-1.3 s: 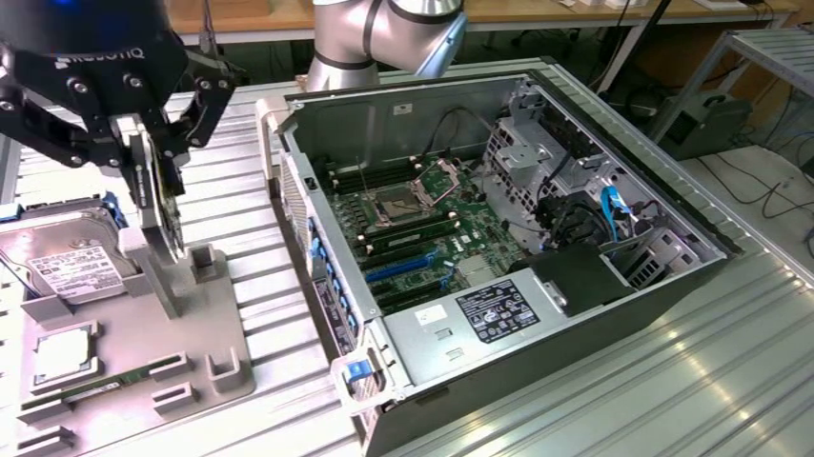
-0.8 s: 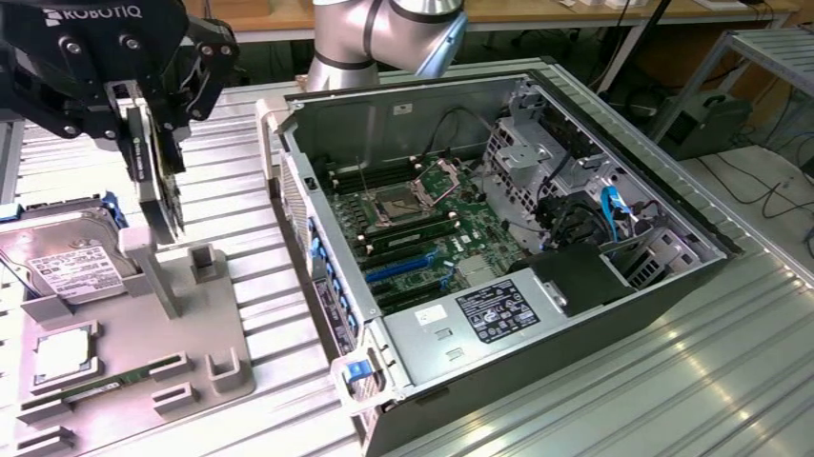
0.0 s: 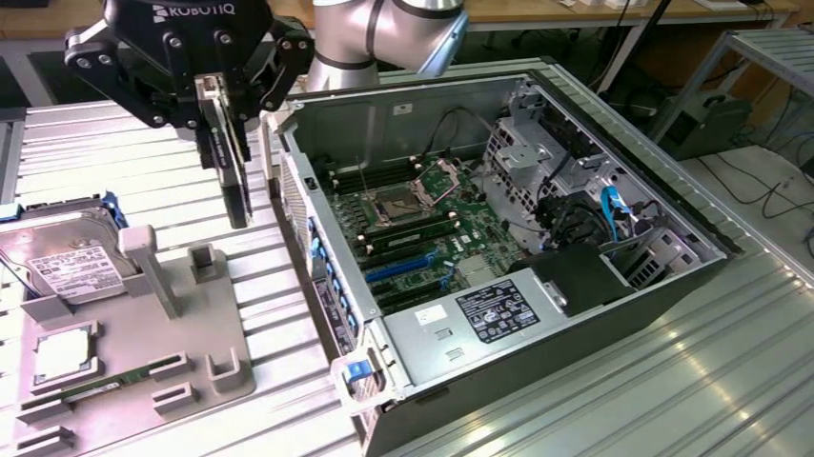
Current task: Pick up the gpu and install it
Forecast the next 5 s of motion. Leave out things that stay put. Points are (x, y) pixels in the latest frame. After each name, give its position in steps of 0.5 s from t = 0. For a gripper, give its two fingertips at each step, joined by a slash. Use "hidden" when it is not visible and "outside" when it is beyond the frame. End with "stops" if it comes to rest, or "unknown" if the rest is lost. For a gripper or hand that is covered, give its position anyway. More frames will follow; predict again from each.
graphics card with black fan: (225, 155) (244, 152) (262, 149) (280, 146) (296, 144) (307, 142) (317, 140) (328, 138) (339, 137) (347, 135) (356, 135)
gripper: (226, 157)/(200, 161) (274, 148)/(249, 153) (283, 147)/(259, 151) (293, 145)/(269, 149) (302, 144)/(279, 148) (312, 142)/(289, 146) (321, 141)/(298, 145) (329, 139)/(307, 143) (340, 137)/(319, 141) (350, 136)/(328, 140) (355, 135)/(334, 139)

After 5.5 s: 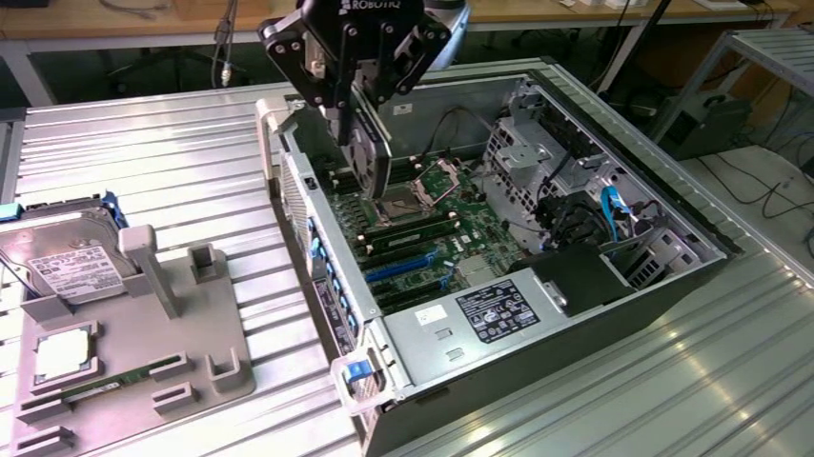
graphics card with black fan: (364, 133) (372, 132) (379, 130) (386, 129) (393, 128) (400, 128) (408, 126) (415, 125) (423, 124) (429, 123) (435, 121)
gripper: (363, 134)/(342, 137) (370, 132)/(349, 136) (377, 131)/(357, 135) (384, 130)/(365, 134) (392, 129)/(372, 132) (399, 128)/(379, 131) (407, 126)/(388, 130) (412, 125)/(393, 129) (421, 124)/(402, 127) (426, 123)/(408, 127) (433, 122)/(415, 126)

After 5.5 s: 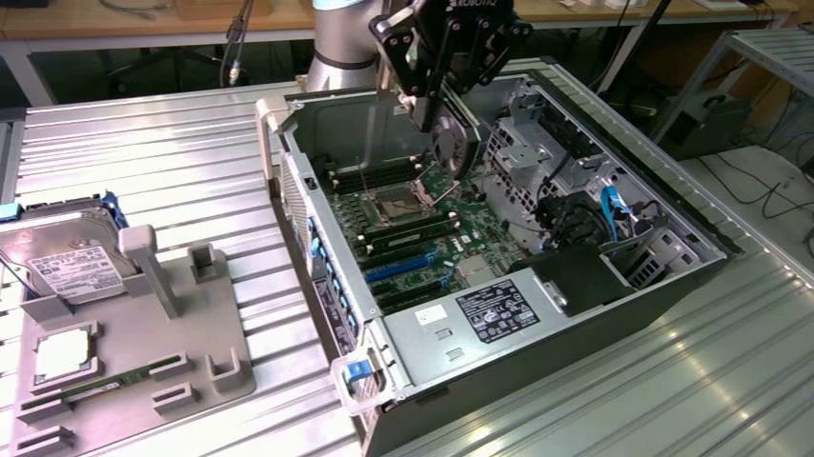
graphics card with black fan: (444, 119) (452, 119) (458, 118) (466, 117) (473, 116) (480, 114) (486, 113) stops
gripper: (441, 121)/(423, 124) (447, 120)/(430, 123) (453, 119)/(436, 123) (462, 118)/(445, 121) (468, 117)/(452, 120) (477, 116)/(461, 119) (485, 114)/(469, 117) stops

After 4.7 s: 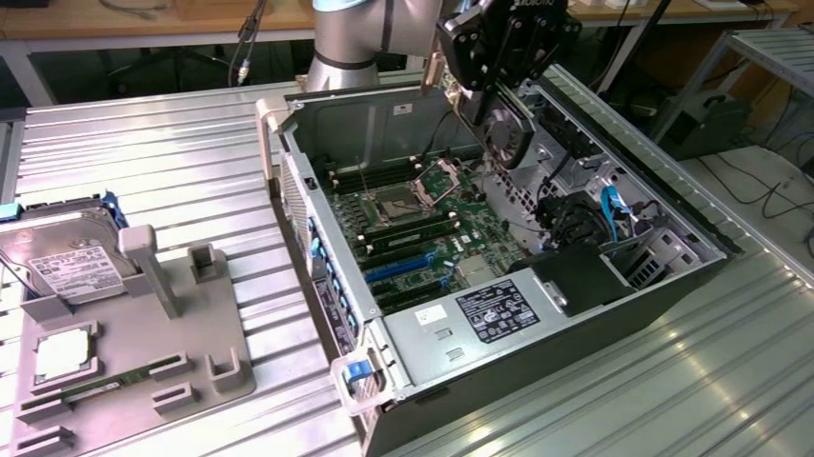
graphics card with black fan: (492, 112) (491, 111) (489, 110) (487, 109) (484, 108) (481, 106) (478, 105) (475, 104) stops

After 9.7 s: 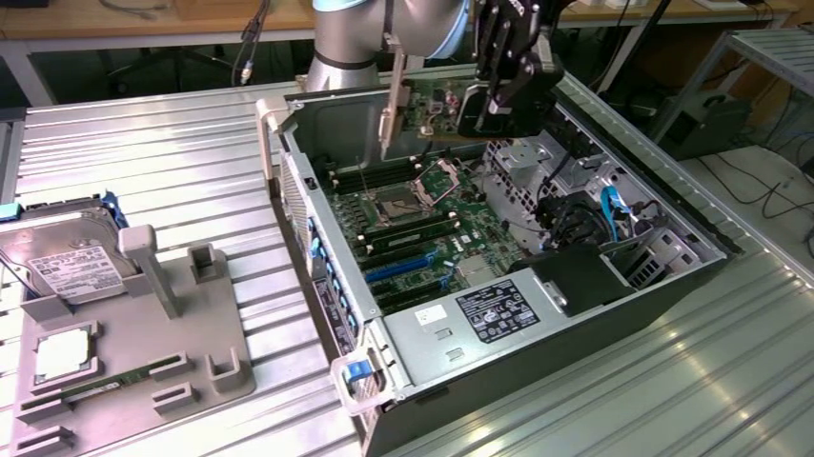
graphics card with black fan: (468, 105) (469, 106) (470, 107) (471, 108) (472, 110) (472, 113) (472, 116) (473, 120) (473, 123) (471, 125) (467, 127)
gripper: (480, 114)/(486, 126) (479, 114)/(486, 126) (479, 115)/(486, 127) (480, 116)/(488, 128) (480, 117)/(488, 129) (479, 117)/(488, 129) (479, 117)/(489, 129) (478, 117)/(489, 128) (477, 122)/(487, 134) (475, 128)/(485, 140) (473, 133)/(483, 145)

